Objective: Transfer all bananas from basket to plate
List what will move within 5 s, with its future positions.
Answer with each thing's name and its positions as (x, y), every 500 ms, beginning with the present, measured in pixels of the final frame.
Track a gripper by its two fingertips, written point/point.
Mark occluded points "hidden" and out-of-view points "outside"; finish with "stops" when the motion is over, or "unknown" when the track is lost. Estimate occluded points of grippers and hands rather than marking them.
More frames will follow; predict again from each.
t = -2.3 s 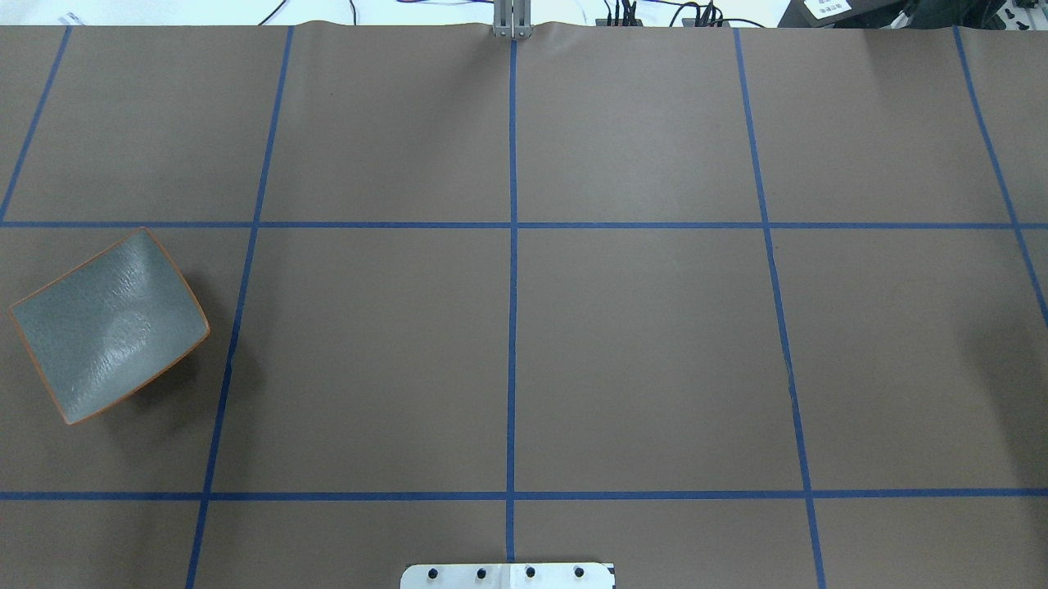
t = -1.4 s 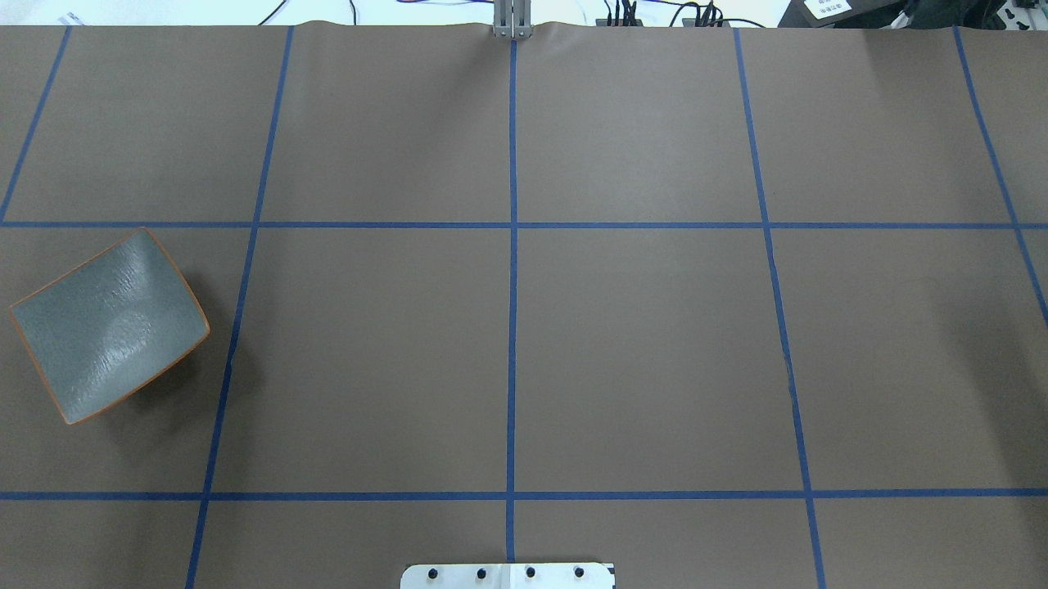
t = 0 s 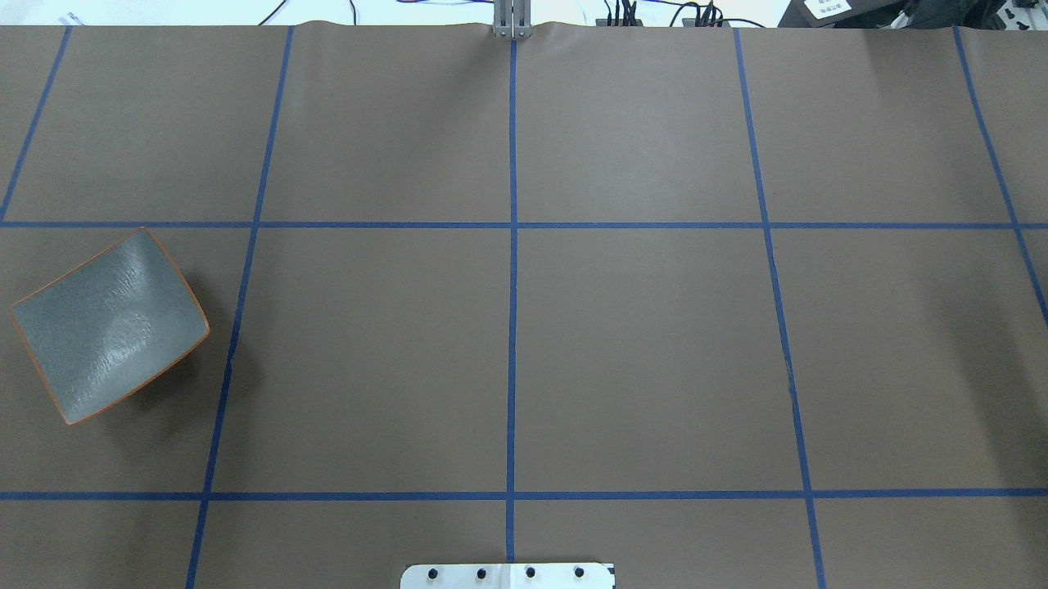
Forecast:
yellow banana: hidden hidden hidden (958, 146) (864, 147) (769, 148) (674, 149) (626, 162) (580, 171) (550, 183) (547, 194)
robot's left gripper: outside outside outside outside outside (96, 102)/(132, 104) (281, 115)/(327, 102) (387, 139)/(435, 130) (438, 148)/(488, 142) (454, 169)/(505, 165) (479, 214)/(533, 225)
robot's right gripper: outside outside outside (943, 110)/(972, 113) (831, 98)/(860, 105) (747, 89)/(776, 102) (677, 92)/(706, 110) (634, 111)/(663, 133) (588, 127)/(619, 151) (558, 134)/(591, 157) (554, 138)/(586, 160)

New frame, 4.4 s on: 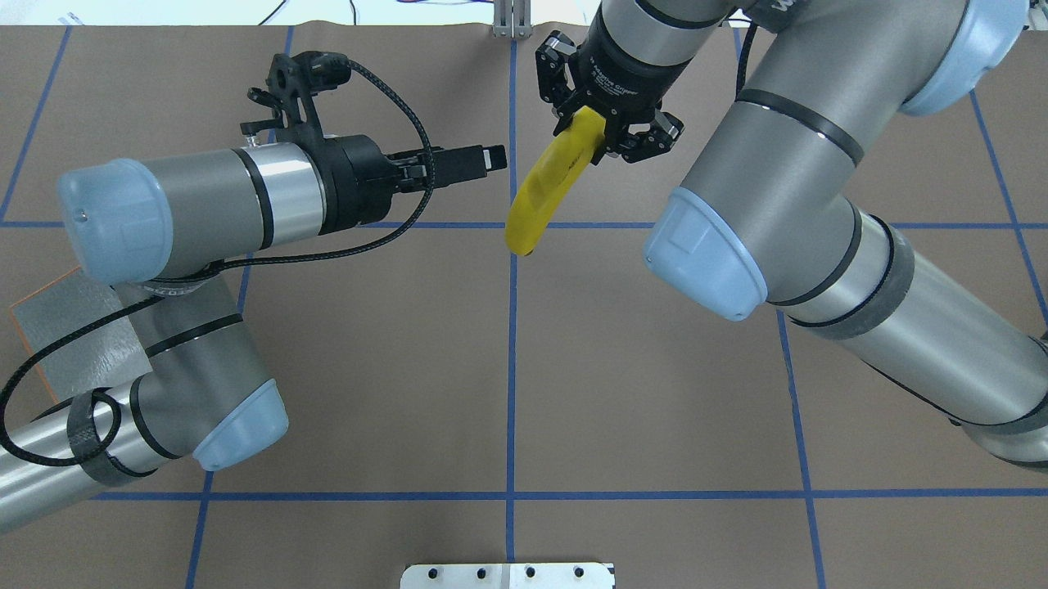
yellow banana: (550, 180) (548, 191) (545, 204) (541, 222) (542, 229) (541, 234) stops
robot's left gripper: (450, 163)/(501, 158) (474, 207)/(528, 216) (492, 223)/(546, 236) (501, 243)/(556, 257) (514, 254)/(560, 267) (534, 258)/(563, 266) (534, 257)/(562, 265) (527, 259)/(555, 266) stops
robot's right gripper: (563, 134)/(595, 157) (555, 136)/(587, 158) (553, 160)/(586, 181) (549, 180)/(582, 200) (546, 180)/(580, 200) (541, 188)/(575, 208) (541, 191)/(575, 210) (544, 163)/(612, 196) (591, 140)/(673, 174) (609, 142)/(691, 170) (641, 138)/(723, 161)

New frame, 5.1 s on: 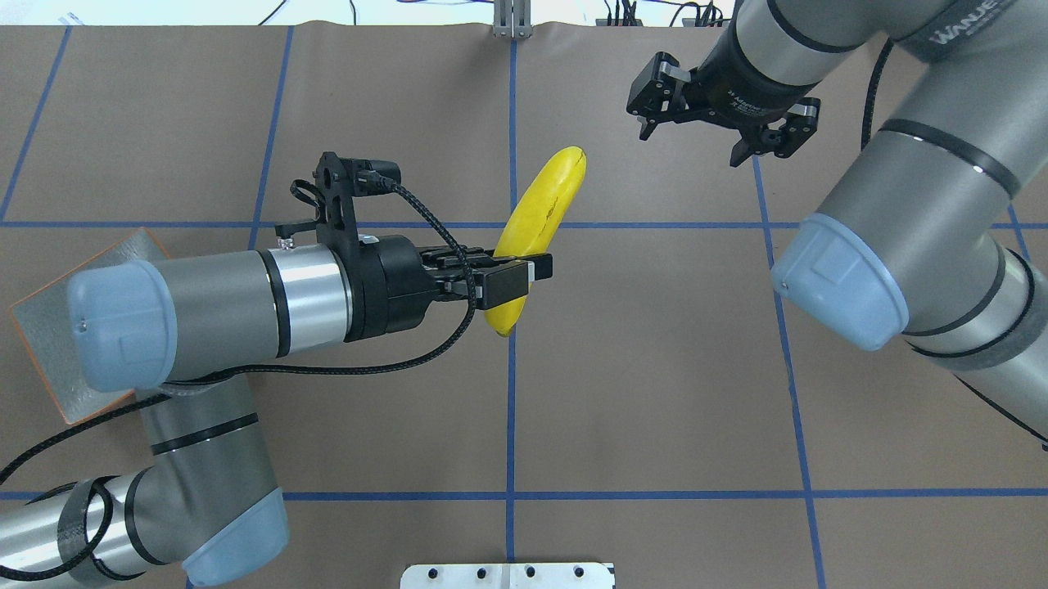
yellow banana: (534, 237) (413, 229) (290, 223) (165, 260) (92, 304) (105, 310) (117, 316) (107, 325) (130, 314) (124, 319) (121, 319)
robot's left gripper: (519, 256)/(546, 263) (441, 249)/(466, 256) (281, 238)/(305, 244) (147, 277)/(172, 288) (72, 319)/(99, 333) (80, 304)/(106, 319) (71, 295)/(116, 321) (75, 292)/(126, 324) (85, 268)/(133, 301) (92, 262)/(140, 295) (94, 261)/(142, 294)
robot's right gripper: (649, 134)/(731, 157) (742, 104)/(824, 118) (852, 89)/(937, 88) (965, 88)/outside outside outside outside outside outside outside outside

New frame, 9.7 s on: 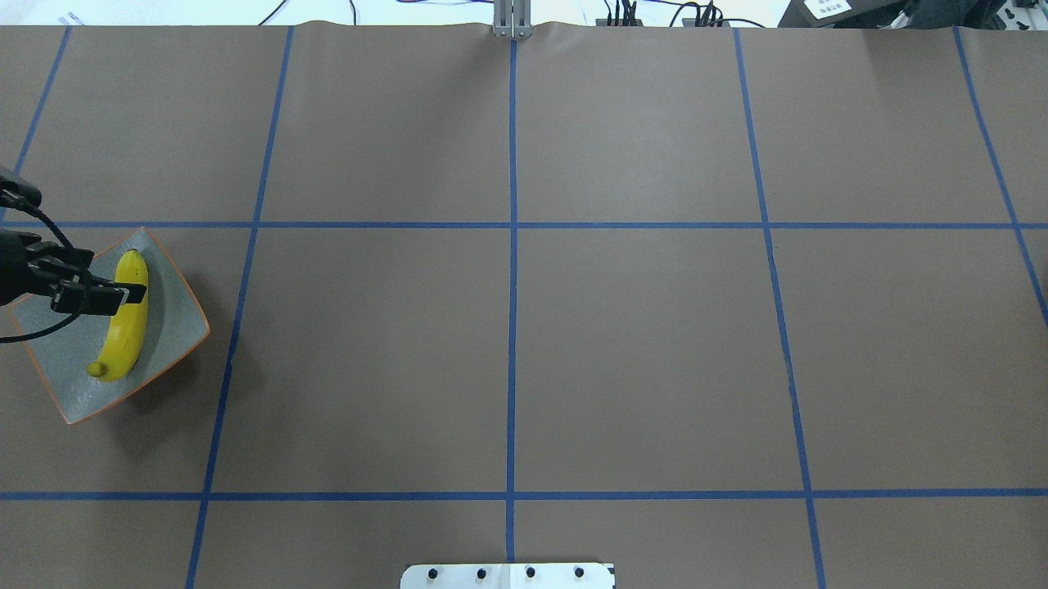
yellow banana: hidden hidden hidden (1001, 98) (852, 110) (702, 122) (596, 147) (553, 160) (533, 168) (513, 175) (511, 179)
robot's left gripper: (94, 261)/(142, 293) (94, 261)/(143, 293) (119, 247)/(168, 277) (206, 204)/(254, 223) (325, 191)/(373, 204) (404, 186)/(458, 194) (428, 186)/(483, 191) (453, 200)/(510, 206) (465, 201)/(521, 207) (468, 202)/(524, 209) (477, 205)/(531, 212)
robot's right gripper: outside outside outside (973, 96)/(1003, 91) (788, 97)/(820, 105) (684, 91)/(715, 113) (584, 111)/(615, 139) (530, 125)/(562, 154) (517, 134)/(550, 162) (510, 135)/(543, 164) (505, 140)/(539, 168)

